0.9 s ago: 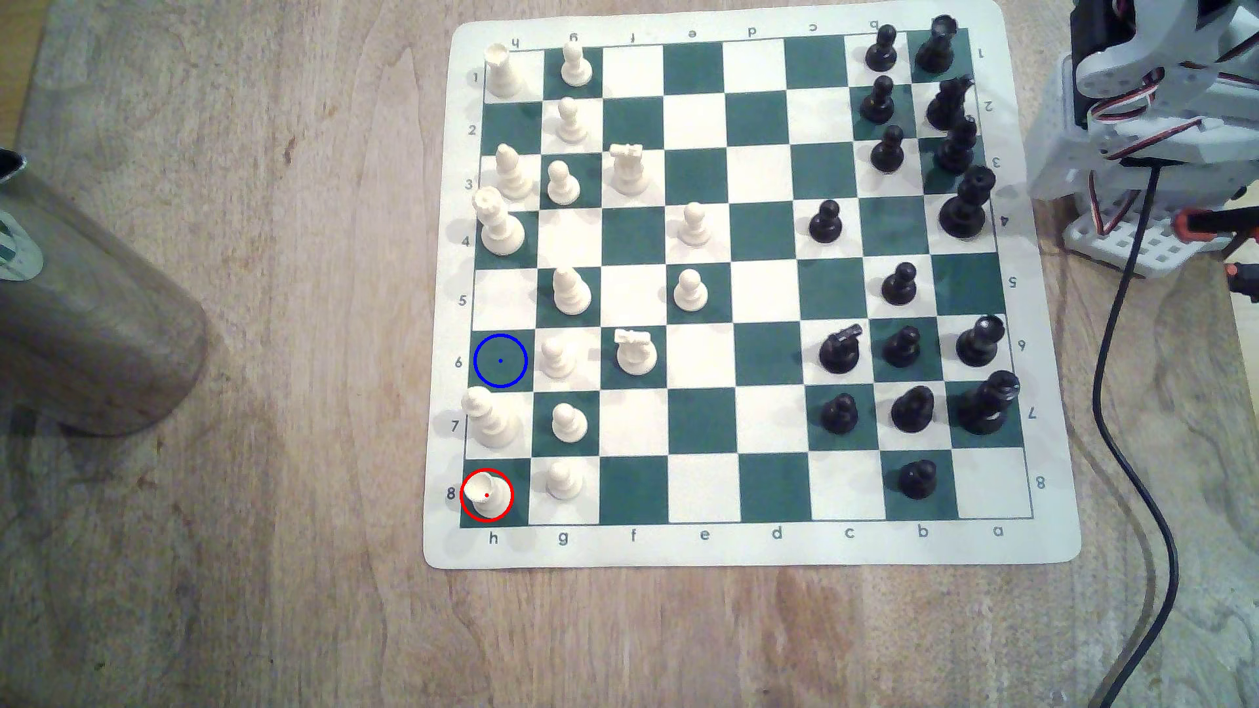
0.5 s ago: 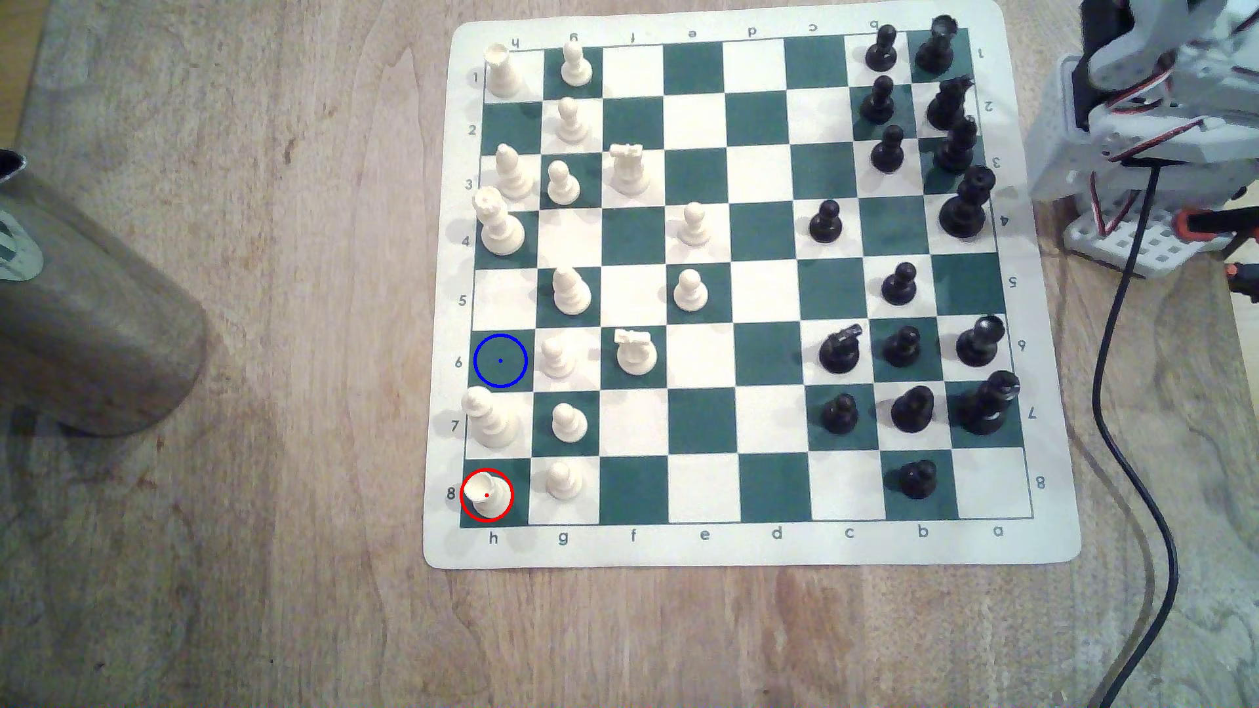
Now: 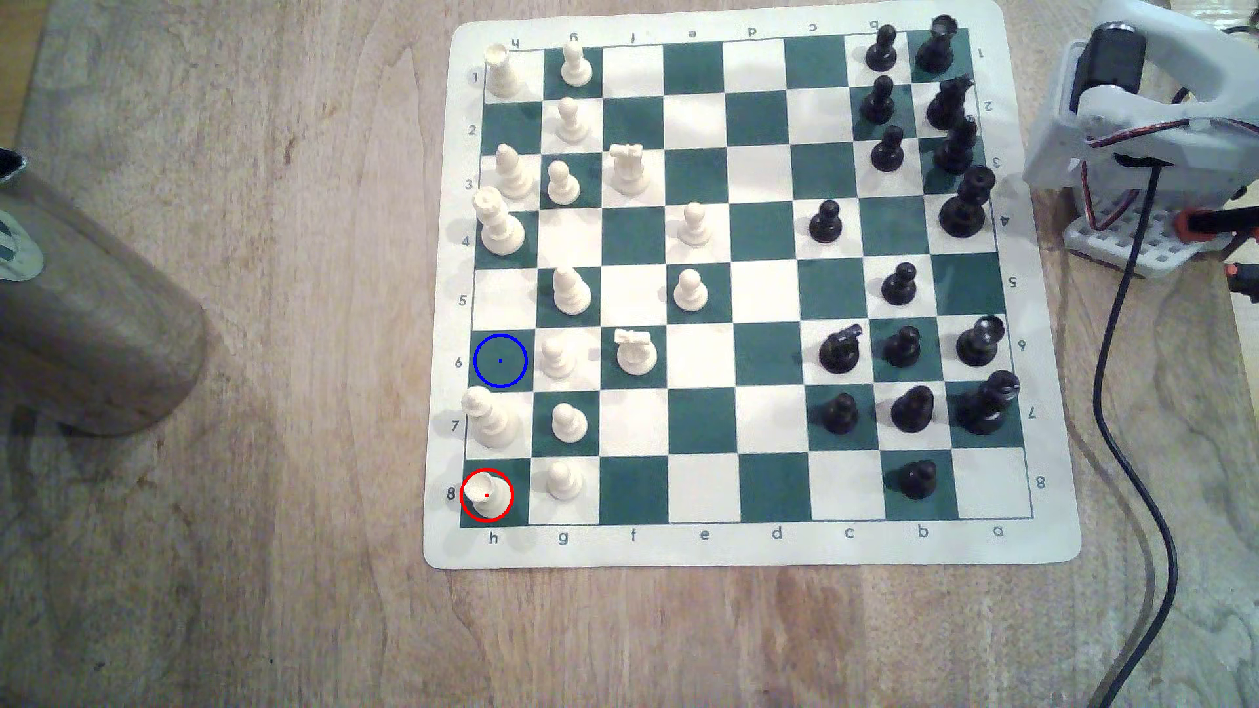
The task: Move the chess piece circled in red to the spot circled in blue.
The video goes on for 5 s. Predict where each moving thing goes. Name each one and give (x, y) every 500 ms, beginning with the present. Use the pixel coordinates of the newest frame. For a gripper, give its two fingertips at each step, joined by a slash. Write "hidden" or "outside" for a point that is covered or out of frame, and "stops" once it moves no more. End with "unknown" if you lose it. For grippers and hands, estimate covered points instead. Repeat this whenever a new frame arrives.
gripper: outside (821, 33)/(818, 21) (700, 268)/(677, 229) (578, 354)/(557, 315) (519, 418)/(499, 380) (523, 469)/(507, 441) (528, 499)/(512, 473) (510, 485)/(494, 456) (489, 490)/(473, 460) (488, 494)/(473, 466) (479, 495)/(464, 466)

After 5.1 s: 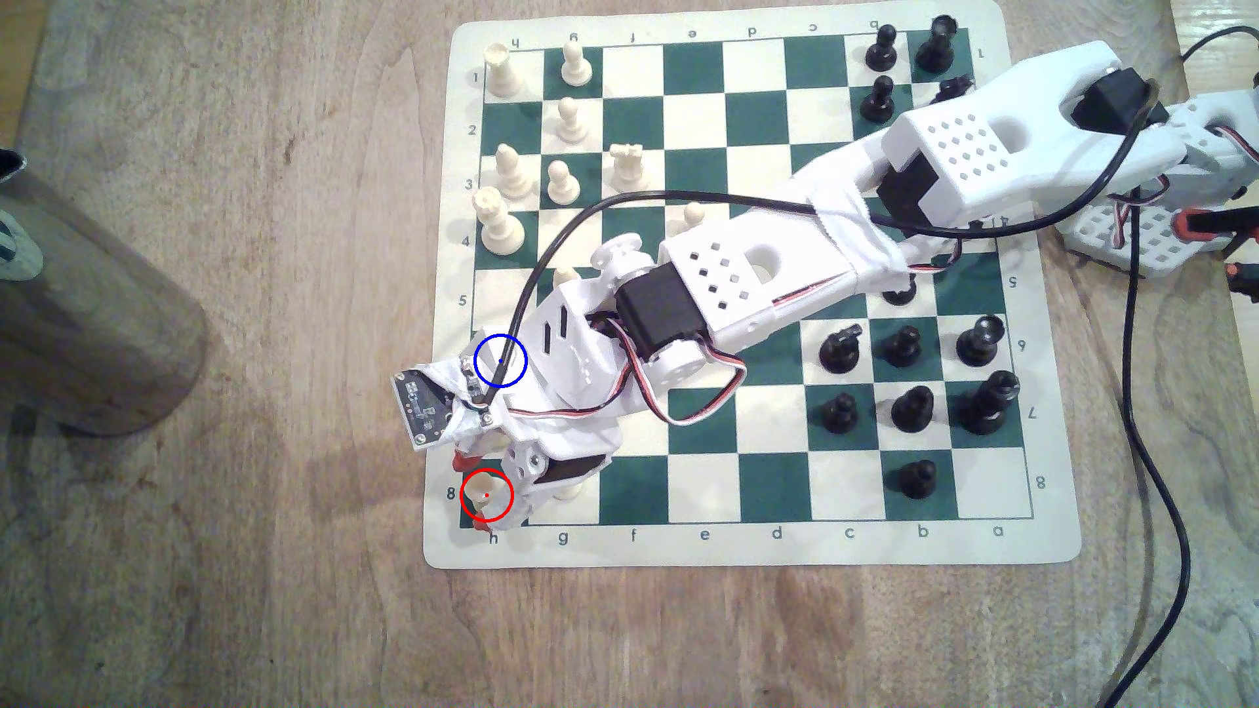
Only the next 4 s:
white rook: (488, 494) (485, 487) (483, 479) (476, 476) (458, 425) (466, 378) (475, 351) (489, 353) (500, 354)
gripper: (479, 495)/(463, 464) (491, 490)/(477, 461) (492, 489)/(487, 479) (482, 511)/(477, 499) (464, 444)/(459, 431) (453, 358)/(449, 346) (484, 374)/(480, 363) (483, 376)/(480, 364) (509, 374)/(505, 363)

